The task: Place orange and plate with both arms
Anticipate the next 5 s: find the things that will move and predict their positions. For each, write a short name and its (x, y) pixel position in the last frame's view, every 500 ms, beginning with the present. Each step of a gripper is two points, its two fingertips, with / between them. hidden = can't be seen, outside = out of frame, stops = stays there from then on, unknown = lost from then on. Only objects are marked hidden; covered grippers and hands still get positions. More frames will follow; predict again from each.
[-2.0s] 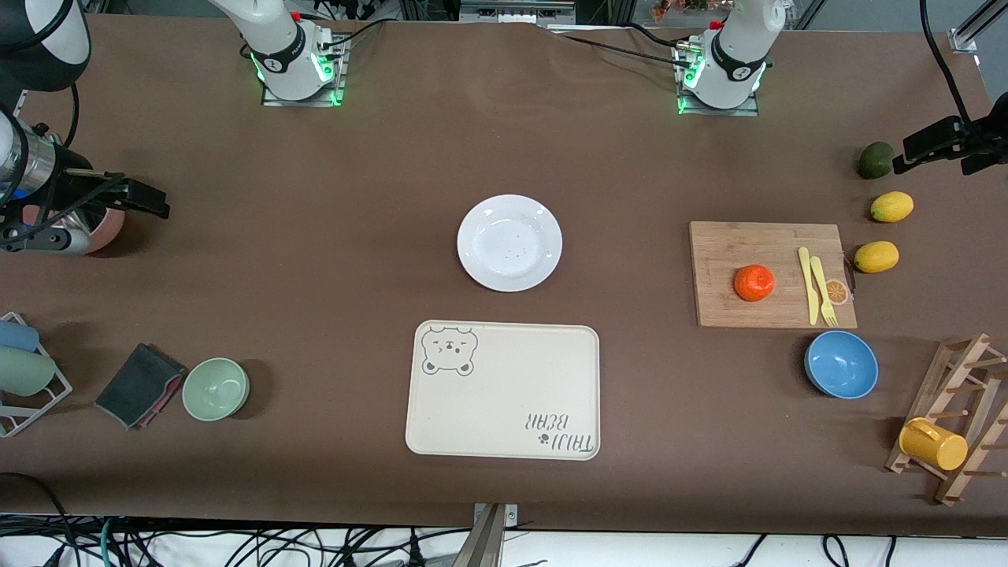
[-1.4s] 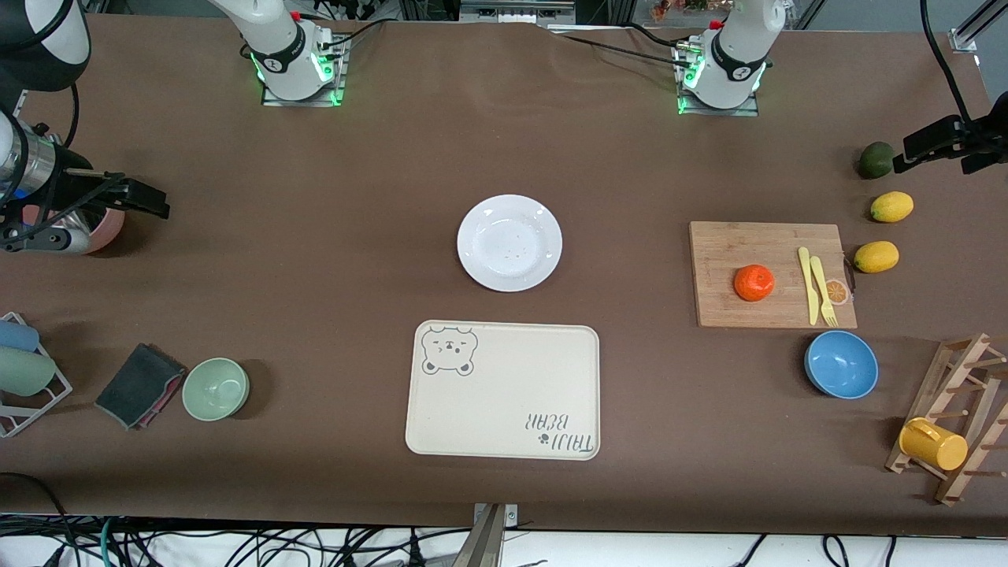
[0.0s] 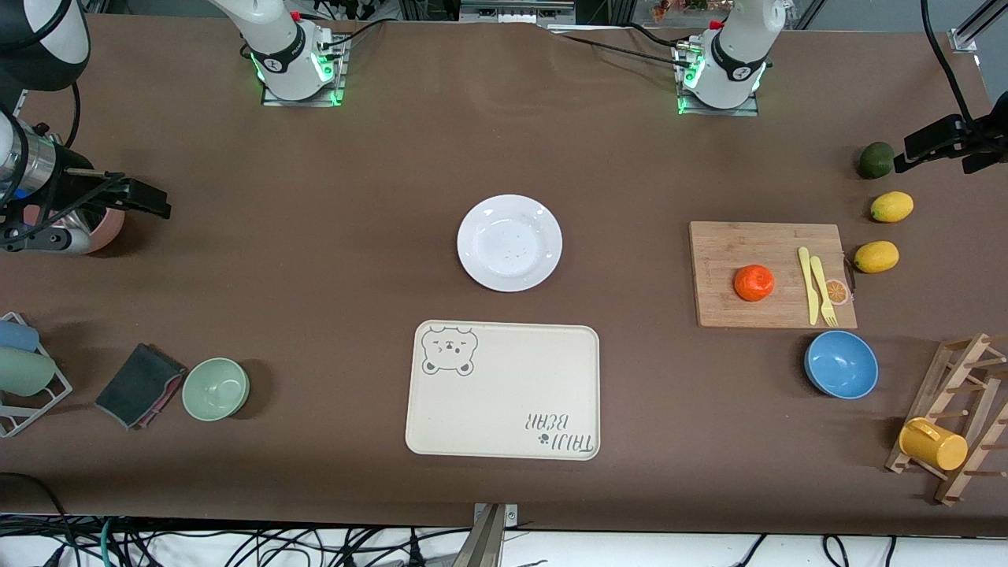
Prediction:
robot's left gripper: (897, 166)/(961, 167) (897, 166)/(961, 167) (897, 166)/(961, 167) (881, 185)/(943, 186) (888, 189)/(950, 193) (848, 208)/(900, 209) (785, 244)/(831, 243) (763, 274)/(806, 272) (746, 286)/(785, 283) (736, 284)/(774, 282) (745, 285)/(776, 283)
robot's right gripper: (108, 209)/(166, 212) (108, 209)/(166, 212) (108, 209)/(166, 212) (108, 209)/(166, 212) (108, 209)/(166, 212) (108, 209)/(166, 212) (111, 210)/(169, 212) (136, 216)/(194, 216) stops

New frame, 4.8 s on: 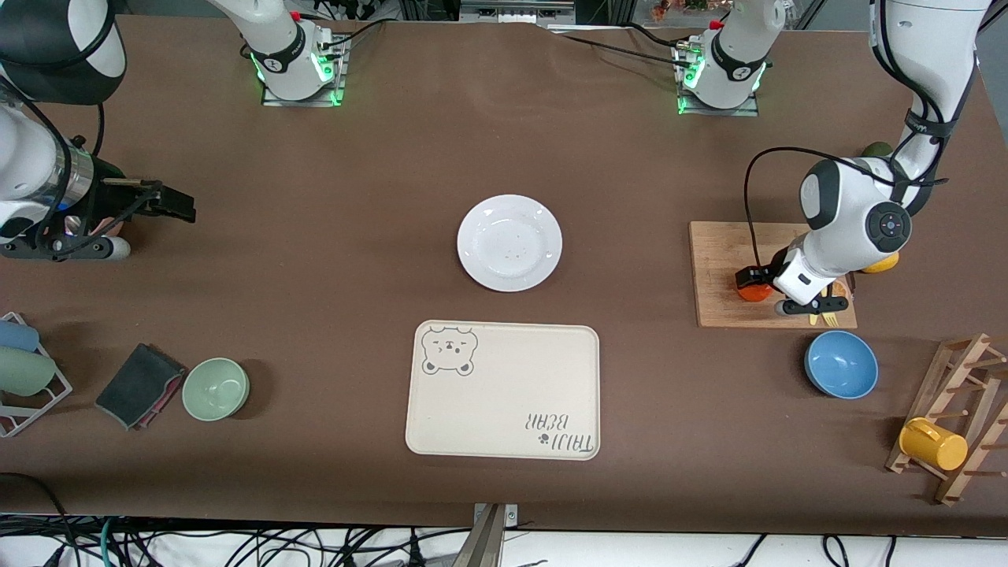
orange: (754, 282) (744, 280) (645, 256) (579, 249) (519, 243) stops
robot's left gripper: (739, 285)/(770, 283) (727, 279)/(761, 279) (627, 254)/(662, 254) (528, 226)/(560, 225) (508, 246)/(540, 242) (499, 249)/(530, 245) (494, 242)/(526, 238) (497, 246)/(536, 240) (557, 268)/(601, 256) (678, 282)/(730, 268) (762, 256)/(818, 242)
robot's right gripper: (133, 216)/(190, 216) (131, 215)/(189, 216) (160, 213)/(218, 213) (184, 209)/(242, 208) (208, 206)/(265, 202) (233, 208)/(288, 203) (257, 208)/(308, 203) (290, 198)/(337, 190) (340, 200)/(382, 191) (411, 223)/(447, 218) (432, 225)/(461, 221)

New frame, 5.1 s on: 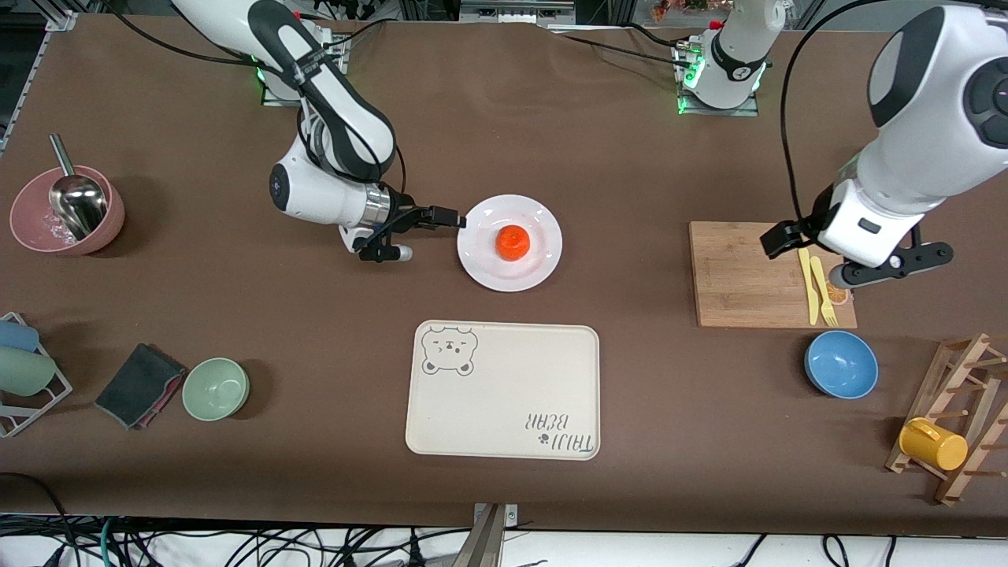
orange: (512, 243) (512, 243) (512, 243) (512, 243) (518, 243) (522, 253) (518, 285) (511, 340) (508, 385) (514, 383) (506, 383)
white plate: (509, 243) (509, 243) (509, 243) (509, 243) (514, 243) (517, 253) (512, 284) (505, 338) (501, 382) (508, 381) (500, 381)
robot's left gripper: (769, 252)/(826, 238) (820, 231)/(878, 217) (822, 231)/(880, 216) (825, 212)/(881, 198) (835, 198)/(890, 183) stops
robot's right gripper: (435, 225)/(463, 223) (424, 232)/(448, 231) (446, 237)/(469, 237) (455, 243)/(478, 243) (467, 246)/(482, 244) (476, 247)/(477, 246) (464, 278)/(465, 278) (446, 332)/(446, 332) (461, 363)/(462, 363) (454, 366)/(460, 366) (414, 381)/(442, 372)

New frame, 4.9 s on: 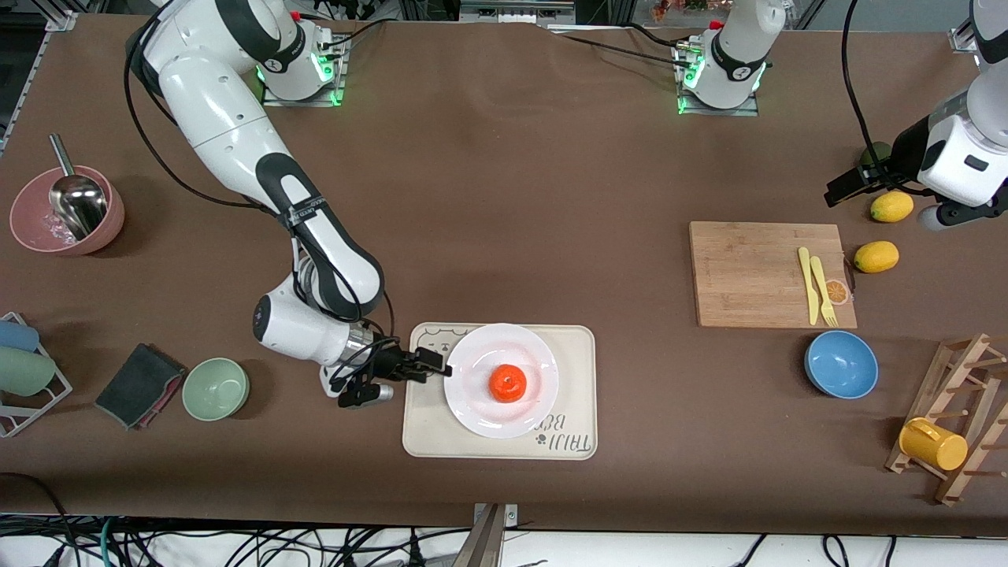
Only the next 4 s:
robot's right gripper: (426, 378)/(449, 371) (350, 370)/(386, 354) (278, 326)/(320, 308) (204, 261)/(255, 249) (100, 187)/(163, 182) (106, 200)/(167, 202) (100, 201)/(158, 206) (88, 200)/(146, 207) (88, 201)/(145, 208)

